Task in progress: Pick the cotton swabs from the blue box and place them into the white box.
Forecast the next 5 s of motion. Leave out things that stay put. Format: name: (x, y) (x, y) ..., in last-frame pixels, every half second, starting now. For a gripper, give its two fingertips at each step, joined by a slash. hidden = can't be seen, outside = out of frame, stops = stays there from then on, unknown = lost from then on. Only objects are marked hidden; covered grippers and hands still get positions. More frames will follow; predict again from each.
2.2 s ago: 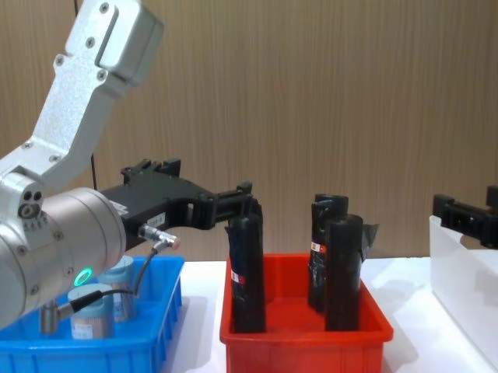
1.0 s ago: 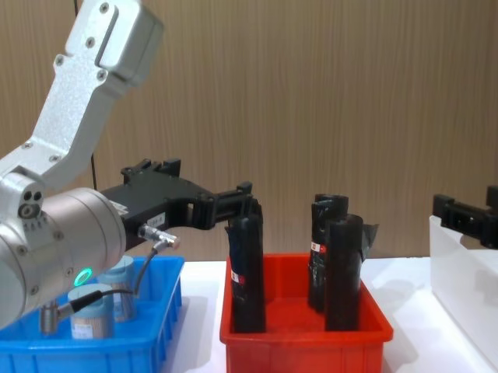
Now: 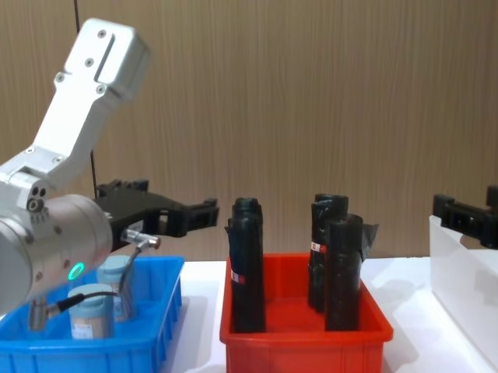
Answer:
cotton swab jar with blue lid: (92, 318) (92, 318) (92, 318) (92, 318) (92, 318) (92, 318) (93, 315) (97, 301) (124, 229) (184, 169) (256, 128)
left gripper: (212, 208)/(143, 187) (173, 228)/(105, 215) (141, 252)/(75, 244) (127, 274)/(62, 269) (124, 284)/(62, 280) (125, 290)/(70, 286) (123, 289)/(85, 286) (124, 273)/(88, 270) (152, 201)/(117, 197) (210, 138)/(176, 134) (284, 91)/(250, 89)

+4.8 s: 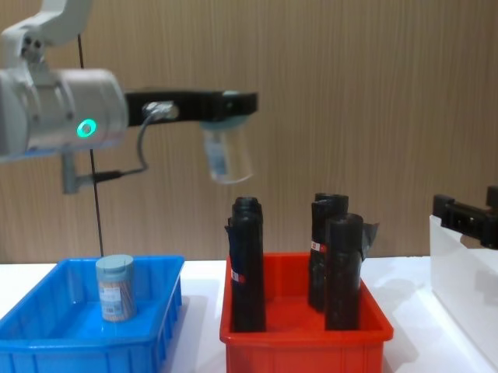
cotton swab jar with blue lid: (226, 138) (300, 114) (331, 109) (342, 107) (345, 107) stops
left gripper: (253, 103)/(219, 100) (331, 73)/(296, 72) (366, 66)/(331, 66) (377, 64)/(341, 64) (381, 63)/(344, 63) stops
right gripper: (439, 205)/(492, 196) (439, 205)/(492, 196) (439, 205)/(492, 196) (430, 204)/(482, 193) (407, 189)/(458, 173) (387, 168)/(447, 148) (369, 155)/(434, 132) (351, 147)/(414, 126) (342, 139)/(400, 121) (334, 130)/(386, 115) (328, 126)/(376, 114)

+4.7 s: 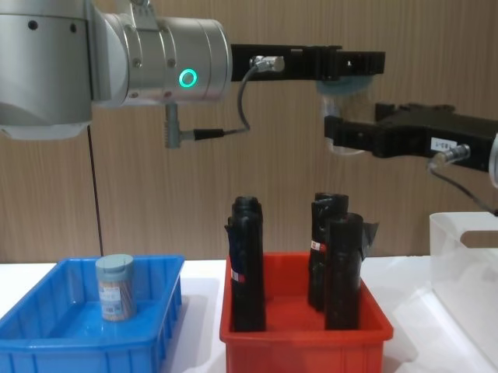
cotton swab jar with blue lid: (345, 107) (346, 110) (347, 113) (355, 122) (375, 138) (408, 149) (462, 155) (496, 162) hidden hidden hidden
left gripper: (381, 63)/(345, 63) (385, 63)/(342, 61) (388, 64)/(339, 60) (391, 64)/(338, 59) (391, 64)/(338, 59) (391, 64)/(338, 59) (391, 64)/(338, 59) (391, 64)/(338, 59) (391, 64)/(338, 59) (378, 77)/(323, 70) (357, 99)/(298, 88)
right gripper: (330, 127)/(381, 113) (328, 125)/(373, 114) (325, 124)/(366, 114) (332, 131)/(369, 122) (351, 150)/(388, 140) (385, 162)/(420, 152) (438, 166)/(470, 159) (472, 173)/(496, 166) outside outside outside

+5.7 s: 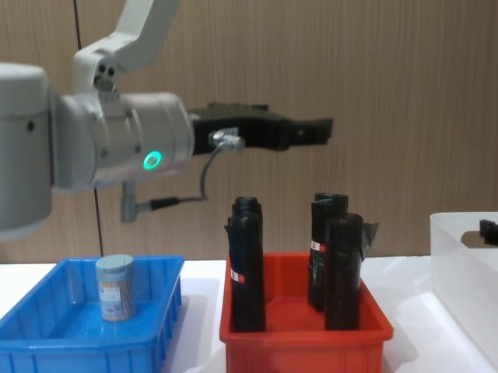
left gripper: (328, 129)/(264, 113) (299, 151)/(232, 133) (269, 173)/(200, 152) (246, 191)/(174, 167) stops
right gripper: (485, 230)/(496, 224) (466, 222)/(496, 215) (446, 214)/(496, 206) (431, 208)/(496, 199) (430, 208)/(496, 199) (403, 218)/(468, 204) (365, 219)/(420, 203) (340, 223)/(388, 208) (329, 225)/(374, 213) (328, 225)/(372, 215) (325, 227)/(369, 217)

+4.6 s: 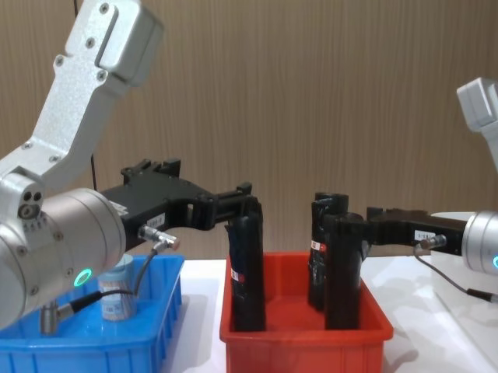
black garbage bag roll: (343, 277) (343, 277) (343, 277) (343, 276) (343, 271) (350, 225) (392, 157) (458, 127) (496, 146) hidden hidden
right gripper: (328, 225)/(372, 215) (324, 227)/(368, 217) (320, 230)/(362, 221) (318, 230)/(356, 222) (320, 226)/(352, 219) (327, 179)/(359, 172) (368, 108)/(401, 103) (434, 76)/(464, 74) (485, 96)/(496, 94) outside outside

